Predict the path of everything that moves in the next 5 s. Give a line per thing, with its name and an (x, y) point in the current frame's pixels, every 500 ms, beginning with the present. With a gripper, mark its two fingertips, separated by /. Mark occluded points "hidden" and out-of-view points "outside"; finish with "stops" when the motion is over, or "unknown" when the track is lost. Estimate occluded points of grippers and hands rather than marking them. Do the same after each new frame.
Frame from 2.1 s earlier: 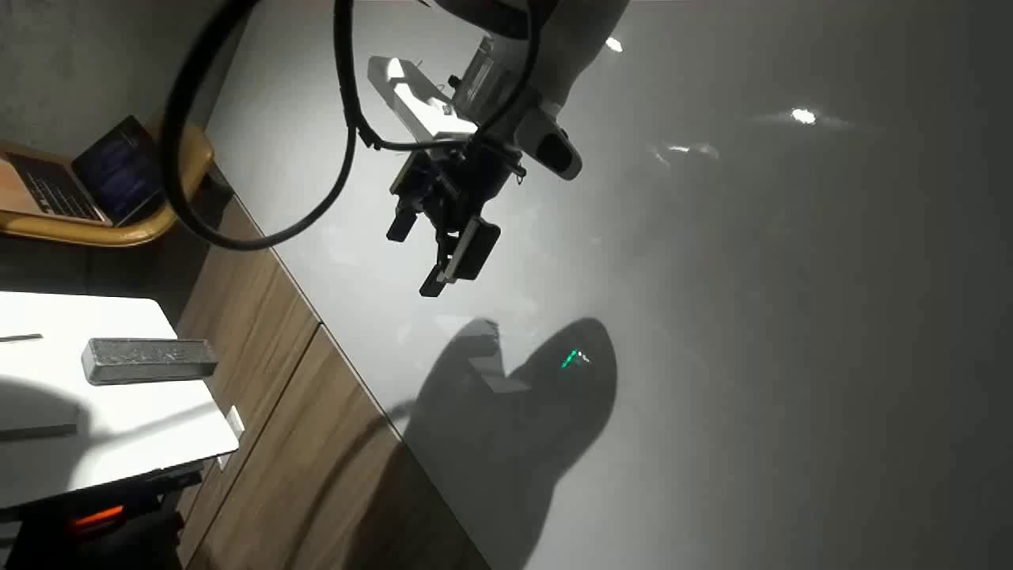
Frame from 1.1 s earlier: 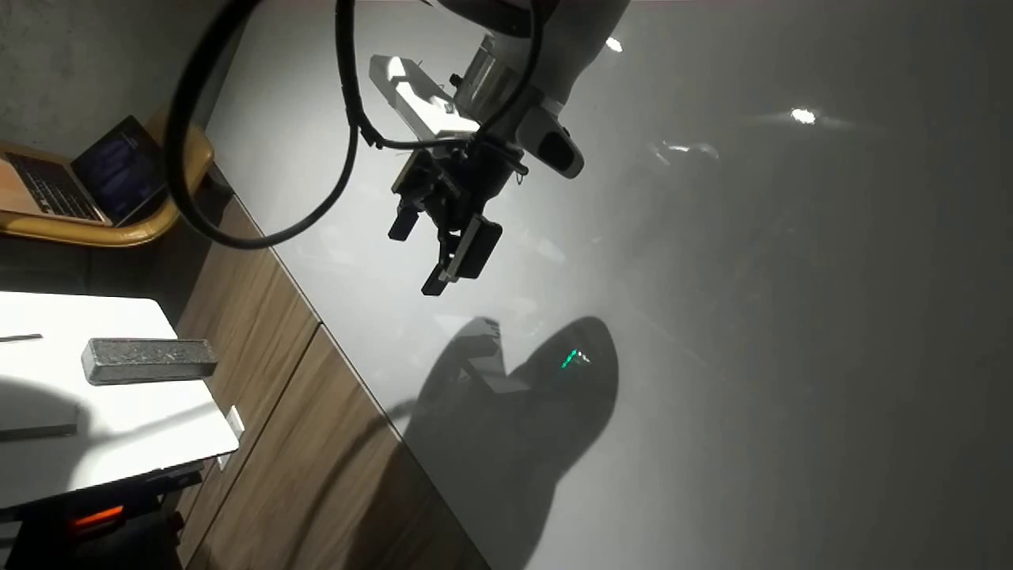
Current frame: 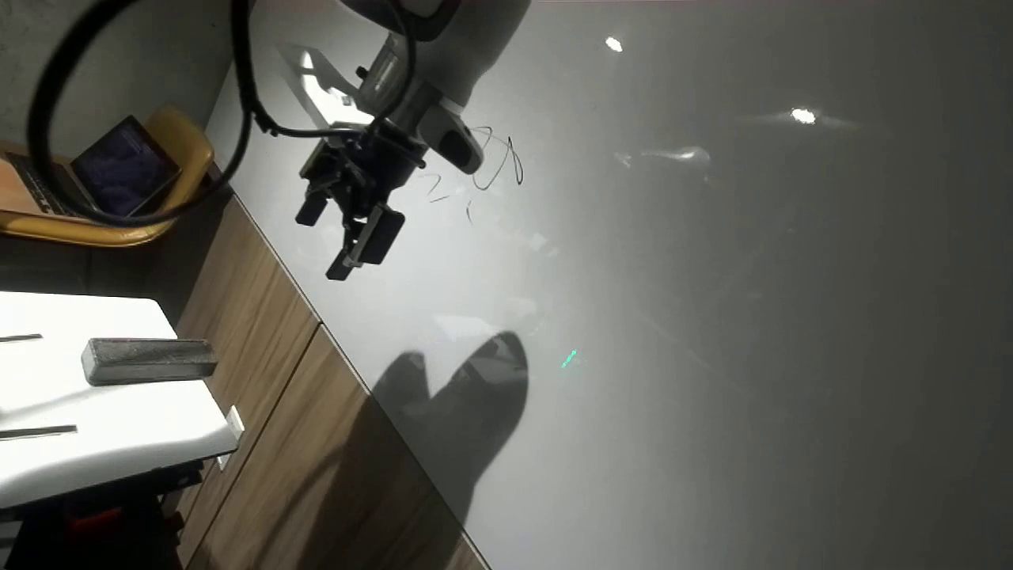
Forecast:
gripper: (337, 279)/(307, 229) (231, 286)/(202, 237) (240, 315)/(213, 269) (224, 310)/(201, 265) (199, 327)/(176, 281) (189, 353)/(167, 307) (186, 366)/(167, 318) (180, 367)/(161, 318) (169, 367)/(147, 317) (151, 362)/(124, 313) (149, 361)/(121, 313)

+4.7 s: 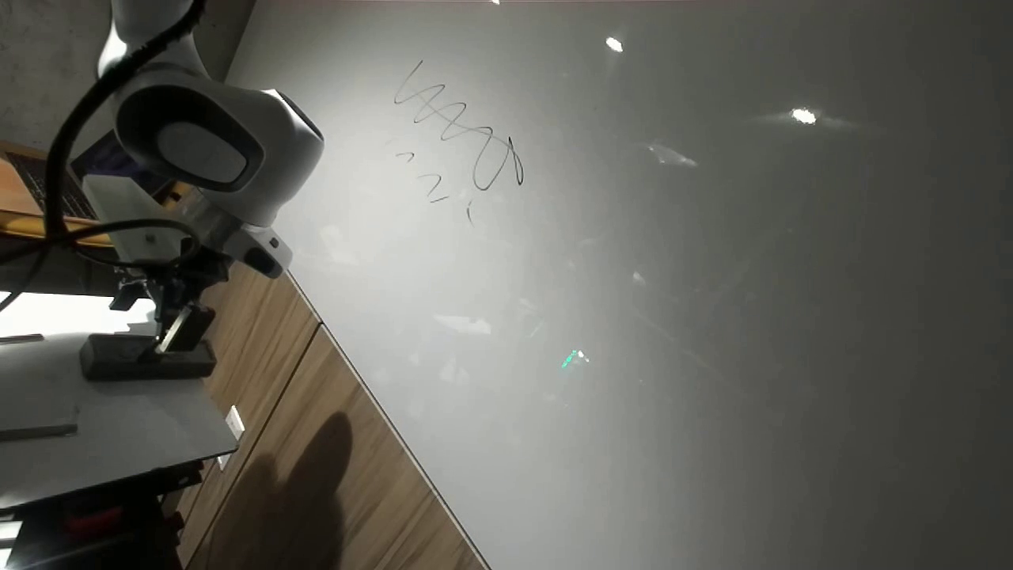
dark gray whiteboard eraser: (147, 356) (154, 355) (161, 354) (166, 353) (166, 353) (166, 353) (168, 351) (202, 342) (279, 314) (357, 230) (393, 144)
gripper: (145, 362)/(117, 314) (156, 361)/(128, 314) (167, 361)/(137, 316) (173, 362)/(140, 319) (172, 363)/(140, 320) (173, 364)/(141, 322) (163, 365)/(144, 338) (183, 359)/(164, 335) (275, 338)/(256, 316) (369, 237)/(348, 218) (391, 150)/(366, 134)

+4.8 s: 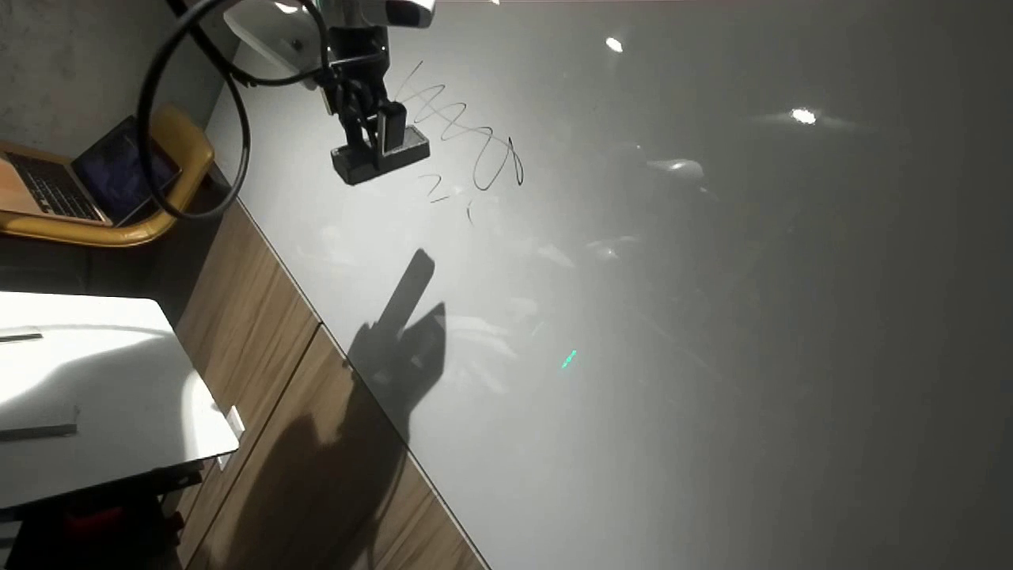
dark gray whiteboard eraser: (380, 155) (413, 128) (447, 100) (453, 107) (454, 118) (445, 123) (444, 126) (432, 129) (417, 131) stops
gripper: (381, 169)/(357, 151) (424, 128)/(398, 114) (455, 107)/(429, 96) (466, 123)/(439, 113) (458, 129)/(432, 120) (451, 133)/(424, 125) (450, 136)/(423, 128) (437, 142)/(410, 133) (420, 141)/(394, 130) stops

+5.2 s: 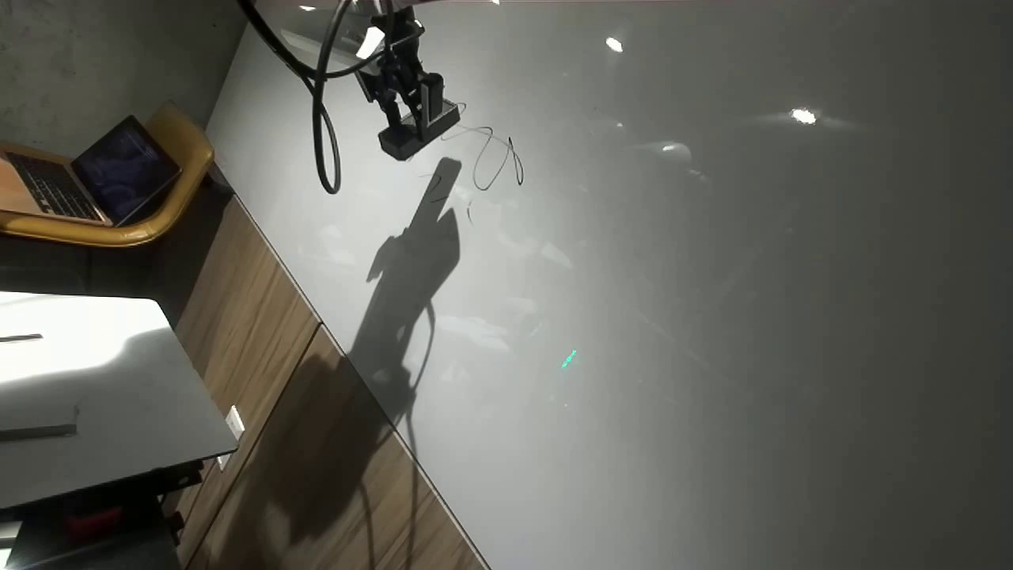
dark gray whiteboard eraser: (419, 130) (412, 130) (401, 133) (390, 143) (431, 217) (461, 172) (486, 154) (503, 176) (517, 196) (514, 200) (499, 185)
gripper: (424, 139)/(398, 129) (418, 140)/(392, 130) (407, 141)/(381, 130) (390, 148)/(364, 136) (436, 227)/(410, 212) (466, 211)/(443, 195) (496, 149)/(472, 132) (514, 169)/(490, 152) (517, 223)/(492, 206) (514, 222)/(489, 206) (494, 203)/(470, 187)

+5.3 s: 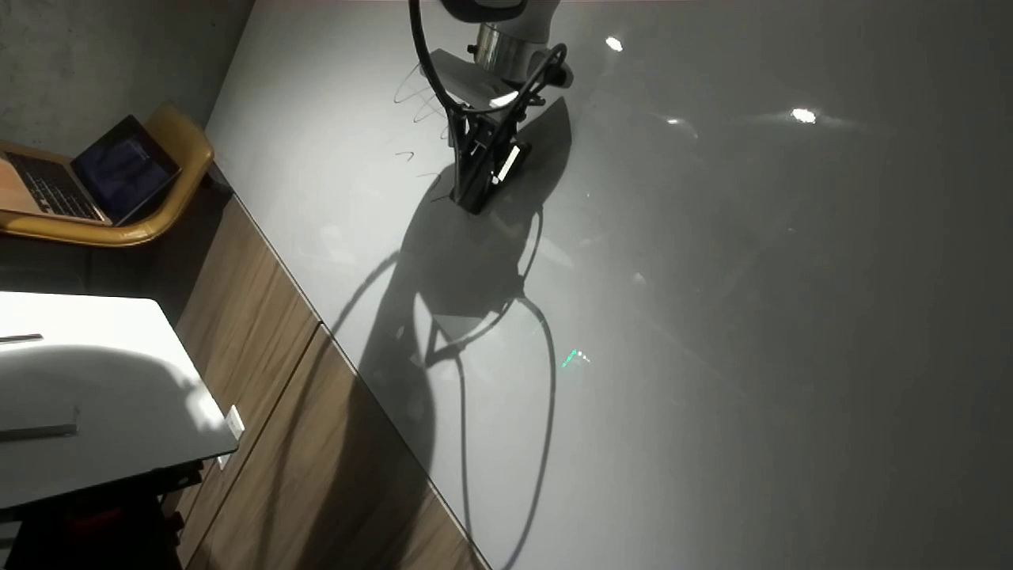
dark gray whiteboard eraser: (489, 176) (455, 133) (431, 109) (413, 95) (396, 81) (403, 86) (419, 97) (479, 144) (552, 201) (580, 213) (547, 195)
gripper: (487, 195)/(464, 180) (467, 172)/(444, 157) (392, 78)/(369, 64) (357, 59)/(334, 47) (392, 95)/(369, 89) (405, 97)/(381, 92) (421, 113)/(400, 108) (478, 152)/(455, 149) (564, 220)/(536, 213) (580, 238)/(554, 224) (542, 216)/(519, 202)

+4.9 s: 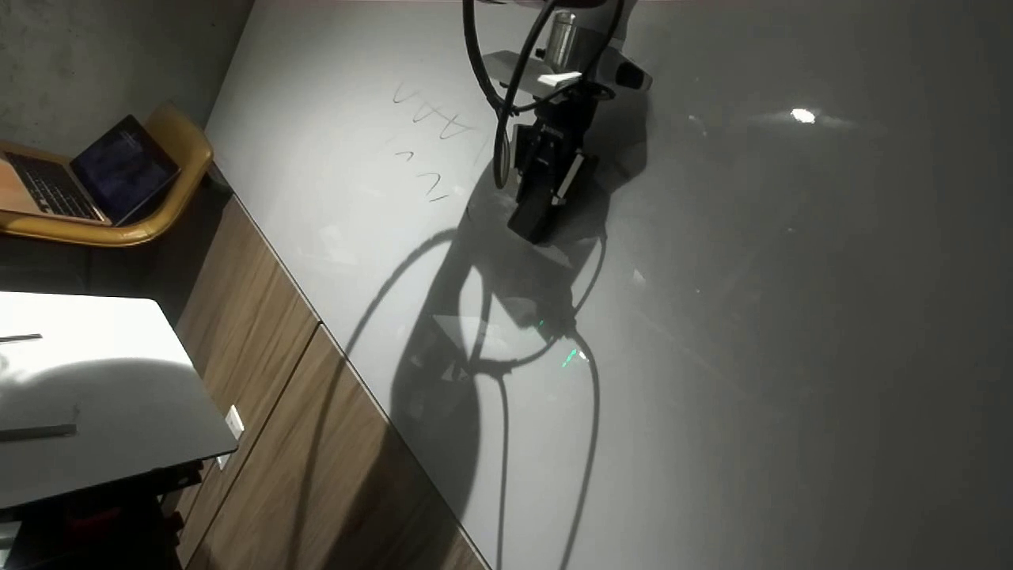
dark gray whiteboard eraser: (551, 198) (523, 173) (484, 144) (441, 110) (408, 81) (381, 62) (403, 67) (409, 74) (430, 99) (478, 134) (513, 160)
gripper: (547, 220)/(524, 206) (519, 194)/(497, 180) (483, 166)/(463, 152) (440, 130)/(420, 116) (405, 101)/(386, 86) (380, 81)/(360, 66) (406, 87)/(386, 74) (409, 95)/(390, 82) (428, 118)/(409, 105) (479, 155)/(459, 142) (512, 183)/(490, 170)

